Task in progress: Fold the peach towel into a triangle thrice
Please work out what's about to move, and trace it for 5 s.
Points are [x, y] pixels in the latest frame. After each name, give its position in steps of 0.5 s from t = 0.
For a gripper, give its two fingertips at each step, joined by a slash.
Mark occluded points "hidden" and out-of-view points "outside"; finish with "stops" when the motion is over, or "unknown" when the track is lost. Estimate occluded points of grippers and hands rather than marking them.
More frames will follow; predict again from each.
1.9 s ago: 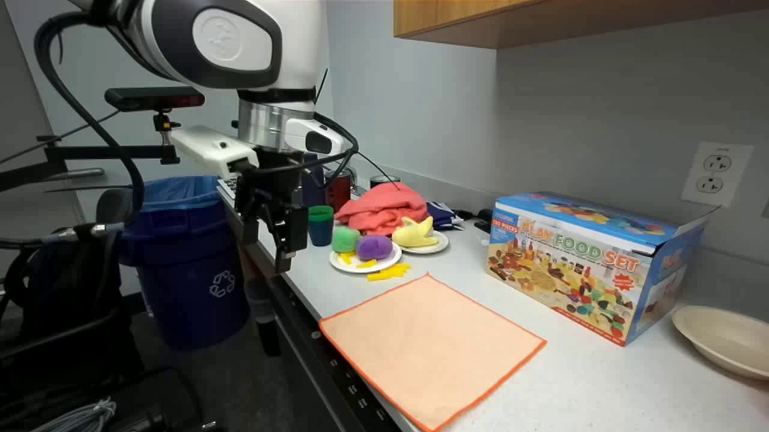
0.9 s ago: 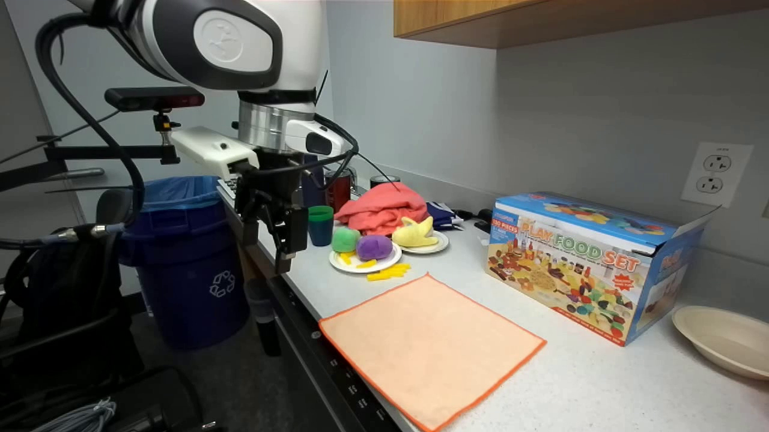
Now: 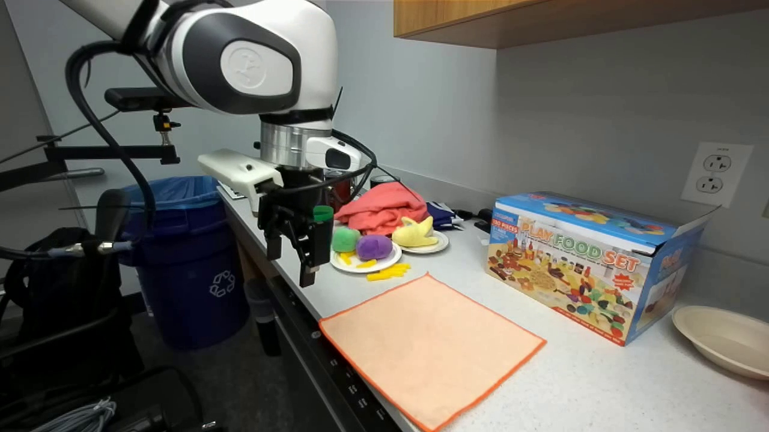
gripper: [307, 284]/[276, 260] [347, 303]/[319, 279] [384, 328]/[363, 293] [406, 360]/[393, 313] [405, 364]/[393, 316] [420, 420]/[408, 359] outside/[430, 372] outside/[425, 387] outside/[428, 395] [441, 420]/[434, 402] [424, 389]/[424, 387]

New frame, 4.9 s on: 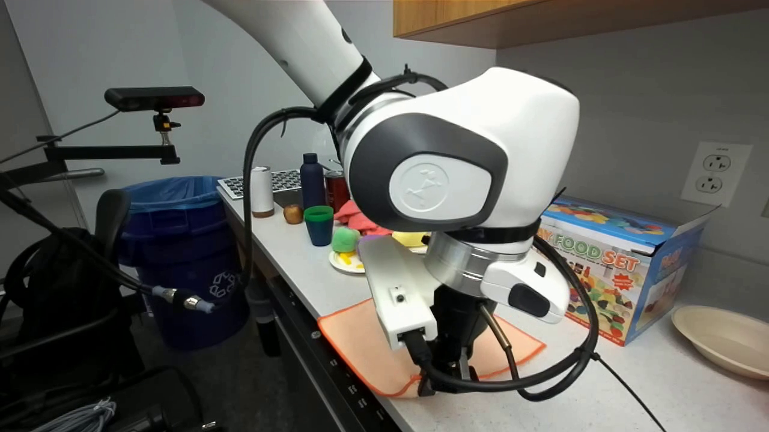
peach towel: [428, 341] [422, 332] [434, 324] [437, 322] [434, 320] [429, 313] [428, 307] [430, 305] [428, 312] stops
gripper: [426, 394]/[426, 393] [408, 326]/[407, 325] [439, 293]/[439, 293] [448, 289]/[447, 289] [437, 290]/[437, 290] [425, 278]/[425, 278] [425, 268]/[425, 267] [432, 266]/[426, 262] [431, 266]/[408, 252] [419, 276]/[393, 255] [384, 311]/[363, 284]

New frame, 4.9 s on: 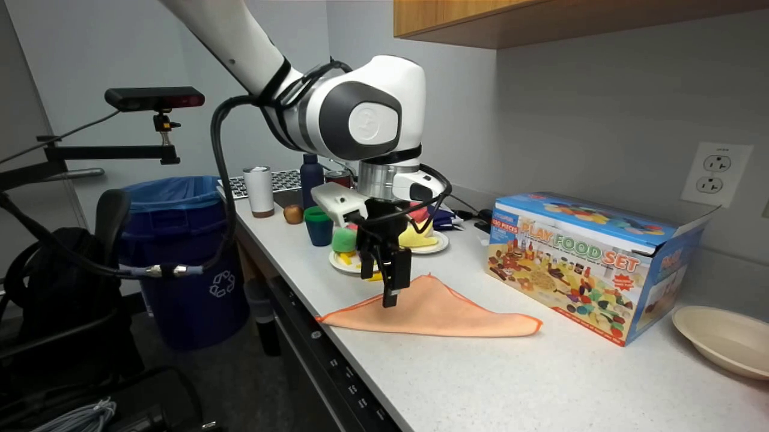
peach towel: [428, 312] [428, 312] [428, 312] [428, 312] [427, 313] [427, 312] [435, 312] [449, 311] [464, 309] [479, 307] [482, 304]
gripper: [389, 305]/[367, 280] [357, 336]/[339, 306] [332, 340]/[317, 314] [326, 328]/[321, 319] [320, 320]/[320, 320] [318, 314]/[317, 314] [364, 282]/[364, 281] [423, 277]/[423, 276] [465, 283]/[464, 283] [489, 276]/[488, 275] [499, 262]/[499, 262]

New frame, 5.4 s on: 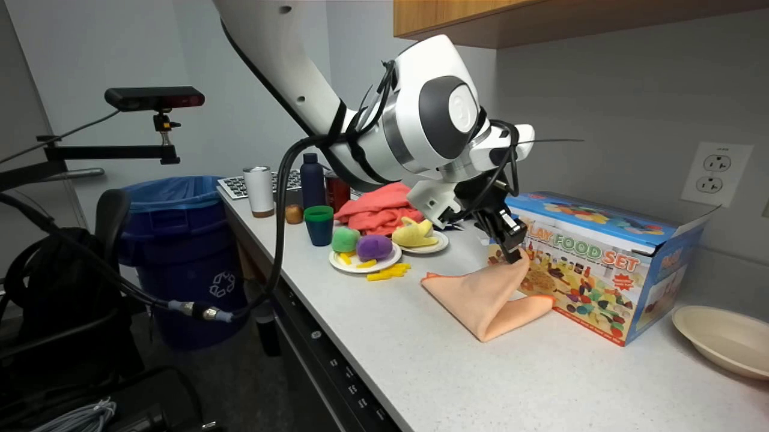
peach towel: [488, 301] [488, 310] [488, 310] [488, 310] [488, 310] [488, 310] [488, 310] [488, 310] [485, 308] [482, 306] [465, 304]
gripper: [514, 259]/[513, 258] [521, 268]/[505, 257] [518, 263]/[489, 244] [457, 283]/[431, 262] [447, 289]/[417, 270] [450, 286]/[418, 269] [437, 278]/[402, 263] [451, 284]/[413, 272] [450, 292]/[416, 282] [440, 290]/[429, 286] [419, 294]/[416, 293]

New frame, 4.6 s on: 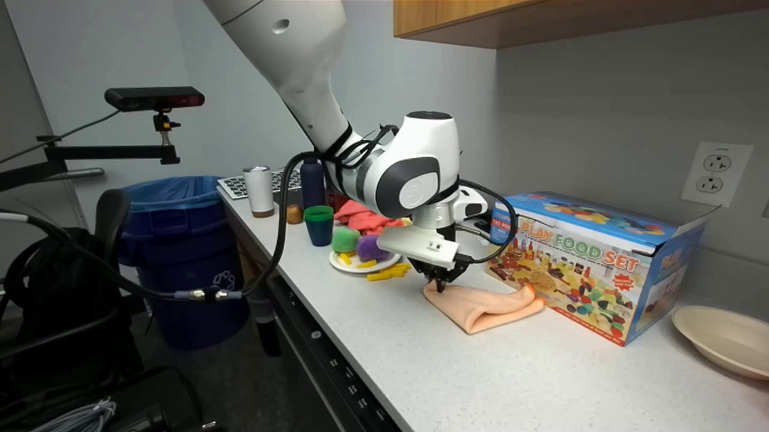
peach towel: [482, 306] [461, 304] [441, 301] [451, 296] [497, 307] [529, 308] [545, 312] [559, 317] stops
gripper: [440, 290]/[433, 288] [411, 292]/[408, 291] [413, 267]/[411, 266] [429, 256]/[426, 255] [469, 269]/[467, 268] [510, 265]/[507, 263] [542, 275]/[538, 275] [583, 295]/[549, 291] [573, 279]/[521, 275] [532, 249]/[488, 243] [505, 223]/[466, 215]

